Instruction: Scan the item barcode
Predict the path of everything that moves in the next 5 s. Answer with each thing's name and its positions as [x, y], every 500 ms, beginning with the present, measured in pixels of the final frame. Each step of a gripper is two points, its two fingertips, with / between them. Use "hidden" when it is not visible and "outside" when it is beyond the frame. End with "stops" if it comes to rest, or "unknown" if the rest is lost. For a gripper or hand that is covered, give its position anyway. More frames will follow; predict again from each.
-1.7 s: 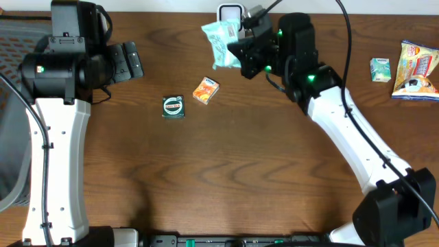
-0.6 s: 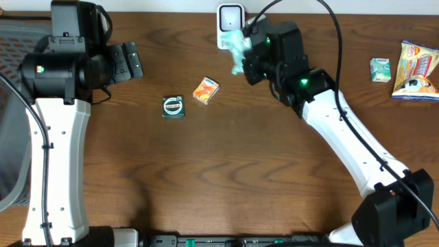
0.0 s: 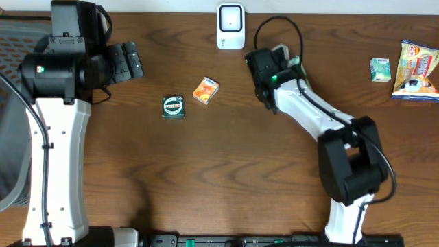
teal wipes packet: [294, 74] [285, 98] [283, 102] [283, 102] [283, 104] [264, 72] [243, 40] [238, 19] [237, 16] [240, 24] [269, 37]
robot's right gripper: [300, 78]/[300, 78] [272, 104]/[281, 98] [256, 77]/[285, 70] [286, 89]/[308, 91] [285, 101]/[285, 101] [266, 72]/[266, 72] [241, 36]/[241, 36] [246, 13]/[246, 13] [242, 7]/[242, 7] [238, 26]/[238, 26] [320, 25]/[320, 25]

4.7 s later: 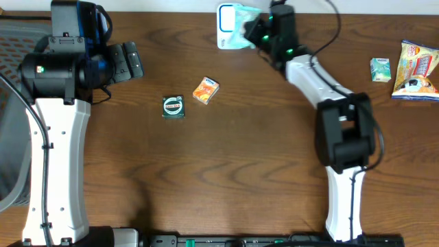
teal wipes packet: [244, 27] [286, 43] [329, 60] [371, 76] stops
small orange pack: [206, 90] [206, 90] [206, 90] [206, 90] [206, 90] [206, 90] [206, 90] [205, 90] [205, 91] [211, 92] [233, 87]
robot's right gripper: [254, 25]/[254, 25] [361, 44]/[365, 47] [366, 52]/[387, 67] [280, 50]/[295, 58] [213, 77]/[231, 81] [209, 78]/[226, 85] [205, 87]/[219, 94] [204, 91]/[217, 98] [205, 92]/[212, 96] [214, 96]/[214, 96] [236, 89]/[236, 89]

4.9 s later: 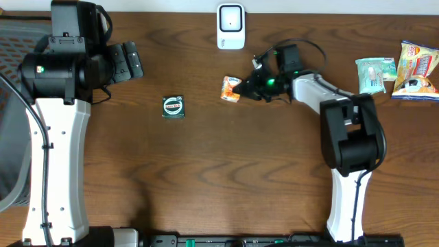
small orange pack: [231, 89] [239, 79] [246, 69] [247, 62] [246, 62] [228, 69] [224, 68] [221, 67] hidden hidden hidden
robot's right gripper: [234, 91]/[234, 91] [247, 77]/[247, 77] [269, 61]/[269, 61] [249, 64]/[249, 64] [249, 64]/[249, 64] [231, 71]/[231, 71] [229, 67]/[229, 67] [226, 72]/[226, 72] [261, 65]/[261, 65] [259, 37]/[259, 37] [246, 3]/[246, 3]

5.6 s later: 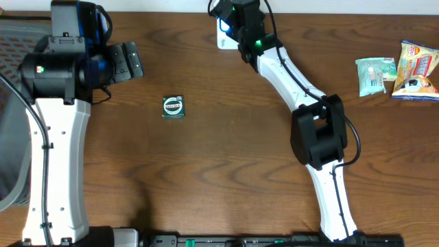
dark green square box: [173, 106] [173, 106] [173, 106] [173, 106] [173, 106] [173, 106] [173, 106] [173, 106] hidden [200, 90] [203, 89]
robot's right gripper: [241, 12]/[241, 12] [258, 12]/[258, 12] [374, 28]/[374, 28] [392, 51]/[430, 44] [315, 40]/[340, 40] [224, 58]/[243, 54] [171, 87]/[201, 80] [156, 108]/[187, 102] [167, 113]/[192, 109] [193, 106]/[213, 102] [208, 92]/[228, 89]

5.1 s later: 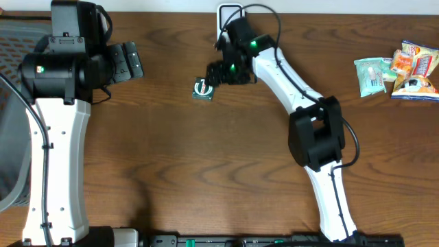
dark green square box: [204, 89] [204, 89] hidden [213, 94] [218, 97] [218, 82] [227, 71] [232, 74] hidden hidden hidden
robot's right gripper: [205, 83]/[225, 81] [184, 85]/[211, 85] [195, 88]/[222, 91] [203, 96]/[221, 95] [210, 100]/[221, 101] [211, 85]/[214, 88] [228, 70]/[228, 73] [228, 73]/[231, 75] [250, 72]/[265, 67] [247, 7]/outside outside

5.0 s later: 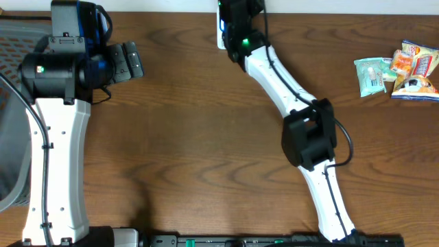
robot's right gripper: outside [238, 12]/outside [243, 14]/[255, 1] [357, 14]/[380, 8] [396, 54]/[433, 59] [377, 53]/[412, 64] [354, 68]/[402, 77] [338, 140]/[389, 142] [322, 158]/[367, 160] [304, 132]/[343, 127] [299, 139]/[336, 131]

